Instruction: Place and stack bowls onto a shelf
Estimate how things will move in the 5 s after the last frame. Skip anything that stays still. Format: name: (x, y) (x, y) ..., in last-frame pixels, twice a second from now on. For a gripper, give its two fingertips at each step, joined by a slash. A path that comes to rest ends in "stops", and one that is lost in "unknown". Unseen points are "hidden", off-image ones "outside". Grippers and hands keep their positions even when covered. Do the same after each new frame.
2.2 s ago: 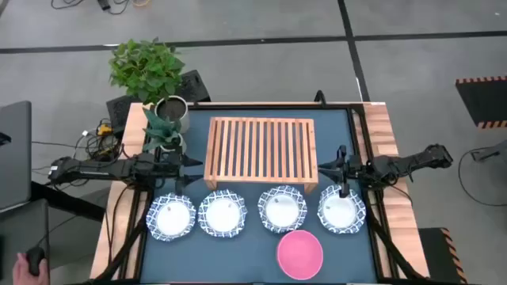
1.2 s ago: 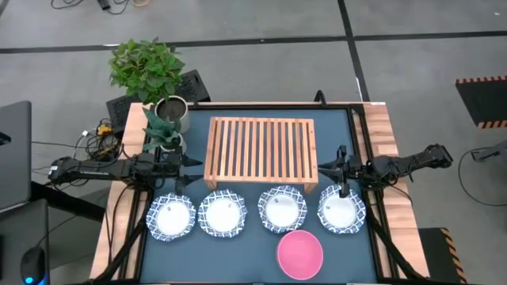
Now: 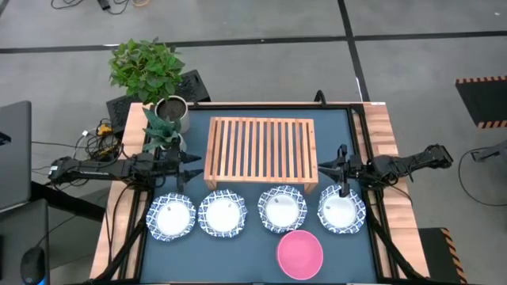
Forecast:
blue and white patterned bowl: (341, 210) (341, 210) (341, 210) (341, 210) (341, 210) (341, 210) (342, 209) (342, 208) (342, 208) (346, 204) (348, 194)
robot's left gripper: (202, 160)/(204, 170) (201, 158)/(204, 168) (201, 156)/(203, 165) (197, 147)/(198, 157) stops
robot's right gripper: (318, 170)/(318, 165) (318, 169)/(318, 166) (321, 166)/(320, 163) (325, 164)/(326, 160) (339, 181)/(342, 176) (336, 188)/(341, 177) (337, 194)/(342, 183) (341, 189)/(341, 189) (341, 189)/(341, 189) (349, 184)/(349, 183) (352, 176)/(353, 175)

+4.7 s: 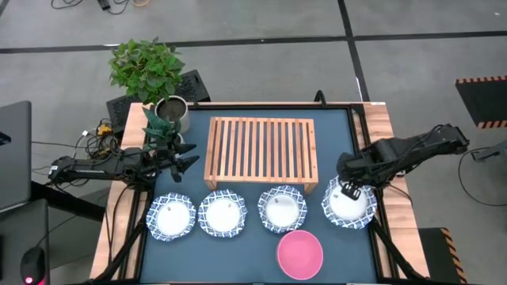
blue and white patterned bowl: (349, 202) (348, 188) (328, 147) (305, 133) (297, 137) (292, 140) stops
robot's right gripper: (352, 180)/(352, 180) (350, 164)/(350, 163) (338, 119)/(338, 119) (304, 115)/(304, 114) (292, 124)/(292, 124) (292, 125)/(293, 122) (294, 124)/(297, 116) (308, 126)/(311, 118) (294, 181)/(297, 170) (268, 214)/(270, 203) (293, 211)/(295, 200)

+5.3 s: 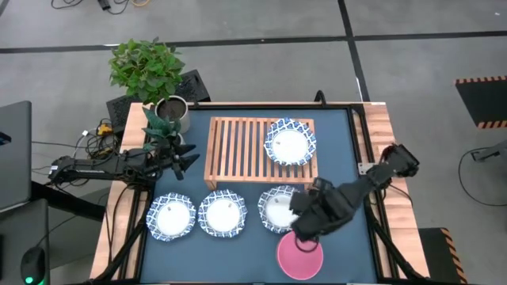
blue and white patterned bowl: (282, 209) (282, 209) (282, 209) (282, 209) (283, 210) (282, 214) (286, 214) (288, 210) (298, 178) (314, 128) (308, 125)
robot's right gripper: (307, 212)/(311, 201) (324, 202)/(332, 197) (307, 202)/(315, 199) (302, 206)/(309, 203) (301, 211)/(305, 209) (302, 214)/(302, 214) (309, 205)/(309, 205) (306, 197)/(306, 197) (310, 175)/(310, 174) (344, 126)/(344, 126) (332, 124)/(333, 124)

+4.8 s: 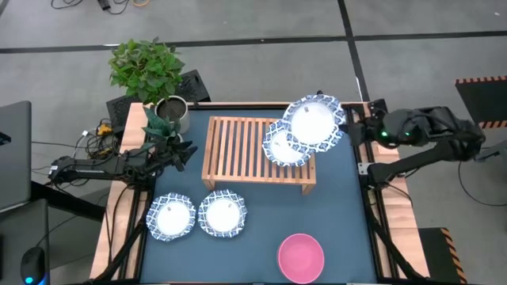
blue and white patterned bowl: (314, 123) (301, 127) (290, 131) (293, 134) (290, 137) (288, 140) (286, 145) (285, 146) stops
robot's right gripper: (338, 125)/(338, 125) (324, 123)/(325, 123) (312, 128)/(312, 128) (312, 134)/(313, 134) (308, 132)/(310, 131) (308, 134)/(309, 134) (310, 138)/(312, 136) (321, 133)/(324, 131) (329, 159)/(329, 159) (314, 185)/(314, 185) (311, 200)/(311, 200)

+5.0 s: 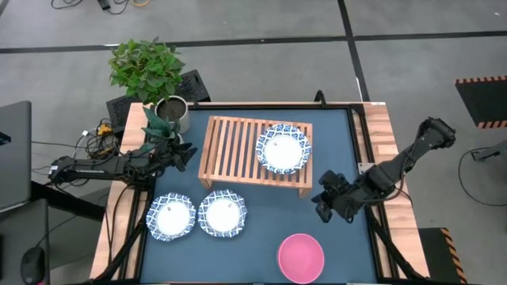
robot's left gripper: (193, 144)/(197, 148) (193, 144)/(197, 148) (193, 144)/(197, 148) (200, 159)/(201, 166) (200, 161)/(201, 168) (200, 159)/(201, 166) (199, 157)/(201, 163) stops
robot's right gripper: (311, 200)/(311, 200) (306, 192)/(306, 192) (311, 182)/(311, 182) (305, 187)/(306, 186) (279, 191)/(279, 188) (252, 203)/(249, 190) (249, 211)/(243, 200) (250, 211)/(243, 201) (252, 217)/(244, 210) (251, 221)/(243, 214) (247, 224)/(239, 218)

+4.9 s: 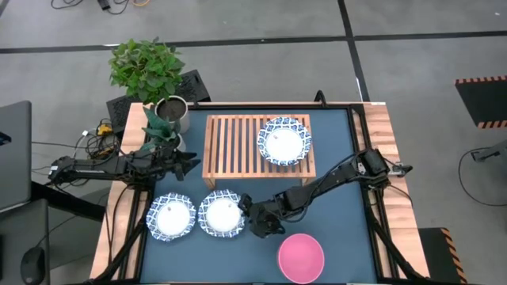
blue and white patterned bowl: (223, 214) (223, 214) (226, 211) (225, 211) (264, 135) (281, 138) stops
blue and white patterned bowl: (171, 217) (171, 217) (171, 217) (171, 217) (171, 217) (171, 217) (171, 217) (171, 217) (171, 217) (171, 221) (171, 227)
robot's left gripper: (197, 155)/(201, 160) (197, 155)/(201, 160) (197, 155)/(201, 161) (197, 155)/(201, 160) (197, 155)/(201, 161) (197, 154)/(200, 160) (196, 155)/(200, 160) (199, 164)/(201, 171) (196, 180)/(197, 188) (192, 186)/(192, 196) (190, 194)/(191, 204)
robot's right gripper: (249, 224)/(241, 217) (247, 222)/(241, 218) (245, 219)/(245, 219) (249, 220)/(248, 220) (280, 161)/(280, 161) (294, 157)/(294, 156) (295, 158)/(295, 156) (295, 157)/(294, 152) stops

